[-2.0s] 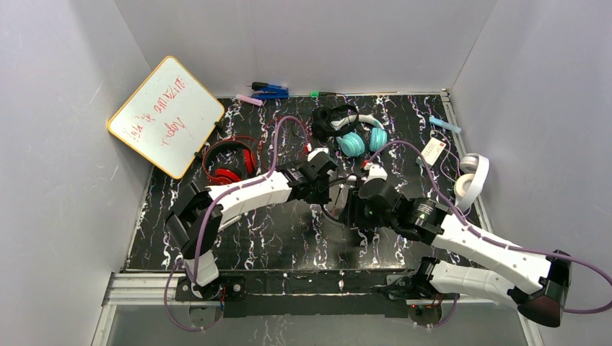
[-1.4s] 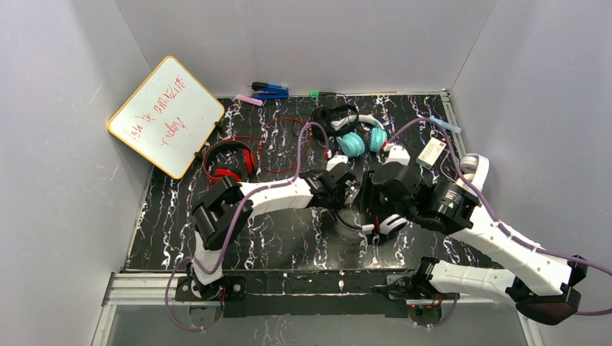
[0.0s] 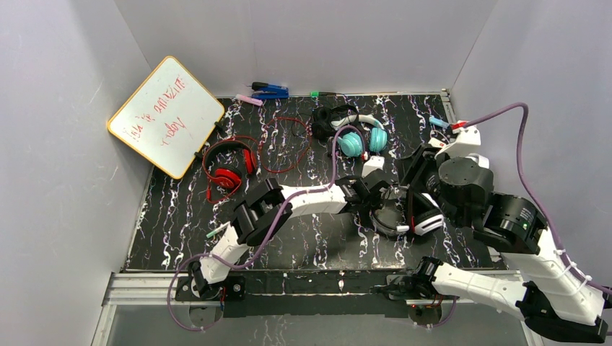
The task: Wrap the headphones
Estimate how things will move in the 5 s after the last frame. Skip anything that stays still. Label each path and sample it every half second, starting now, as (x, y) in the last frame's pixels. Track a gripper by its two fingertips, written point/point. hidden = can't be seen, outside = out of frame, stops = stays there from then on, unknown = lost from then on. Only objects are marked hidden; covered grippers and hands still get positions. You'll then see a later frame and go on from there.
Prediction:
black and white headphones: (406, 210) (389, 203) (346, 197) (303, 191) (260, 185) (252, 172) (182, 150) (160, 186) (175, 199) (180, 204) (180, 204)
robot's left gripper: (372, 200)/(375, 201) (353, 193)/(355, 194) (339, 199)/(342, 199) (280, 184)/(282, 184) (213, 195)/(216, 194) (212, 181)/(215, 181) (161, 187)/(163, 185) (162, 233)/(162, 231) (169, 245)/(172, 214) (151, 198)/(167, 171) (182, 169)/(209, 154)
robot's right gripper: (395, 160)/(410, 161) (394, 166)/(408, 167) (390, 171)/(405, 173) (387, 178)/(401, 180) (370, 181)/(383, 181) (365, 185)/(378, 185) (361, 187)/(374, 187) (363, 189)/(376, 188) (366, 192)/(378, 191) (364, 194)/(377, 193) (358, 194)/(371, 193)

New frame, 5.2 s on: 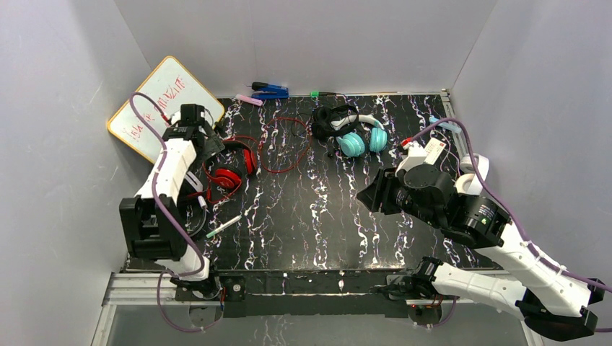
red headphones with cable: (230, 163) (231, 166) (251, 182) (312, 220) (334, 233) (334, 233) (333, 233) (322, 217) stops
robot's left gripper: (187, 168)/(214, 155) (213, 173)/(236, 166) (236, 190)/(249, 186) (297, 221)/(325, 218) (299, 198)/(327, 214) (320, 195)/(335, 220) (326, 203)/(330, 213) (281, 210)/(301, 212) (276, 201)/(304, 205) (282, 203)/(301, 211) (292, 206)/(298, 208)
robot's right gripper: (358, 194)/(371, 193) (357, 194)/(369, 193) (355, 198)/(368, 197) (349, 200)/(362, 199) (364, 206)/(381, 210) (371, 209)/(388, 215) (377, 208)/(394, 214) (371, 209)/(388, 214) (366, 209)/(383, 214) stops

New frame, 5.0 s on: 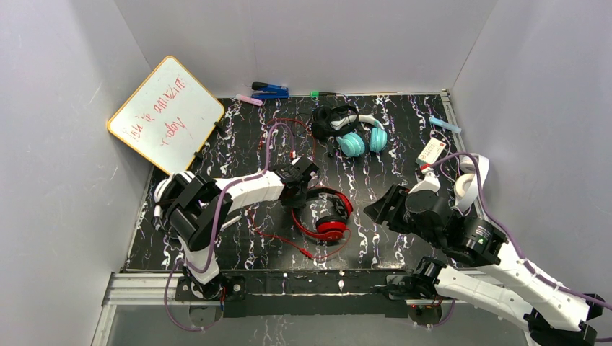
red headphones with cable: (322, 214) (316, 211) (300, 195) (297, 177) (300, 169) (304, 164) (313, 149) (317, 134) (316, 123) (307, 102) (280, 81)
robot's left gripper: (293, 206)/(298, 208) (283, 199)/(287, 200) (261, 187)/(266, 188) (257, 171)/(261, 171) (255, 174)/(260, 174) (259, 163)/(264, 163) (275, 146)/(280, 146) (271, 139)/(276, 138) (271, 124)/(276, 123) (265, 107)/(270, 106) (235, 94)/(240, 92)
robot's right gripper: (365, 209)/(381, 215) (359, 207)/(375, 212) (362, 207)/(379, 210) (354, 213)/(372, 213) (342, 212)/(365, 213) (334, 222)/(355, 223) (323, 239)/(340, 236) (320, 227)/(337, 222) (317, 234)/(330, 221) (311, 226)/(323, 209) (302, 201)/(315, 186)

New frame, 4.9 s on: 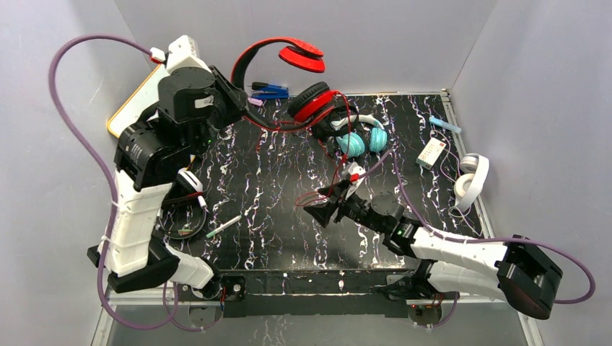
red headphones with cable: (284, 84) (293, 98) (309, 118) (325, 137) (322, 157) (315, 176) (319, 182) (330, 179) stops
robot's left gripper: (239, 95)/(244, 93) (231, 91)/(236, 89) (250, 94)/(254, 92) (294, 136)/(298, 135) (280, 166)/(284, 167) (276, 176)/(280, 177) (290, 174)/(294, 175) (295, 166)/(299, 168) (290, 175)/(294, 177) (287, 176)/(291, 177) (295, 177)/(299, 177)
robot's right gripper: (304, 205)/(317, 190) (310, 174)/(315, 170) (308, 185)/(308, 185) (346, 173)/(346, 173) (363, 150)/(363, 150) (353, 128)/(353, 128) (328, 137)/(328, 137) (338, 136)/(338, 136) (340, 141)/(340, 141) (344, 154)/(344, 154) (332, 179)/(332, 179)

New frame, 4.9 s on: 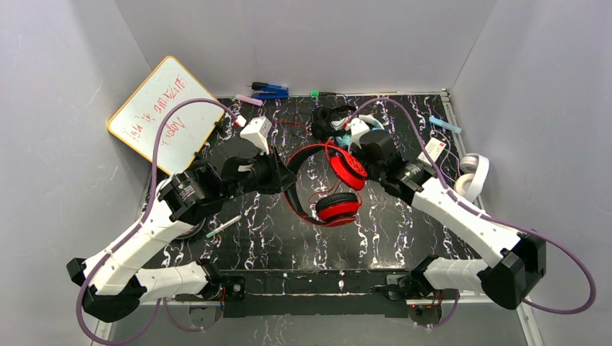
red headphones with cable: (326, 184) (330, 168) (320, 160) (316, 152) (315, 142) (310, 133) (304, 131) (302, 125) (304, 105) (308, 100) (311, 100)
robot's left gripper: (292, 177)/(296, 177) (297, 172)/(300, 171) (283, 166)/(287, 165) (283, 157)/(287, 156) (282, 151)/(286, 150) (275, 147)/(279, 145) (267, 145)/(271, 143) (265, 139)/(269, 137) (263, 118)/(267, 116) (268, 116)/(273, 114) (271, 116)/(275, 114)
robot's right gripper: (337, 173)/(337, 173) (320, 187)/(320, 187) (312, 204)/(312, 204) (313, 208)/(313, 206) (312, 203)/(312, 201) (310, 197)/(310, 193) (303, 195)/(302, 192) (300, 200)/(300, 194) (310, 195)/(325, 181) (296, 185)/(313, 170) (298, 174)/(312, 161)

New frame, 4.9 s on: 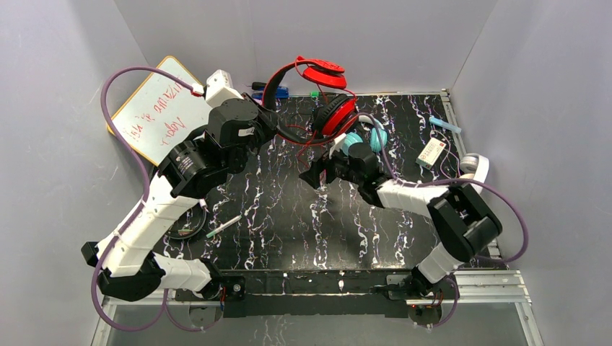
red headphones with cable: (311, 100) (309, 97) (302, 87) (292, 92) (281, 129) (283, 170) (290, 189) (301, 189) (312, 174) (313, 148) (309, 131)
robot's left gripper: (271, 116)/(275, 114) (269, 112)/(273, 110) (261, 95)/(266, 93) (246, 96)/(250, 94) (234, 129)/(238, 130) (240, 153)/(244, 155) (259, 169)/(262, 172) (267, 172)/(271, 174) (282, 172)/(285, 172) (284, 152)/(287, 151) (280, 141)/(283, 139)
robot's right gripper: (299, 174)/(315, 162) (297, 170)/(297, 170) (289, 225)/(289, 225) (287, 249)/(287, 249) (280, 205)/(280, 205) (312, 164)/(312, 164) (338, 148)/(338, 148) (333, 166)/(333, 166) (317, 159)/(317, 159) (311, 173)/(312, 172) (301, 186)/(301, 185)

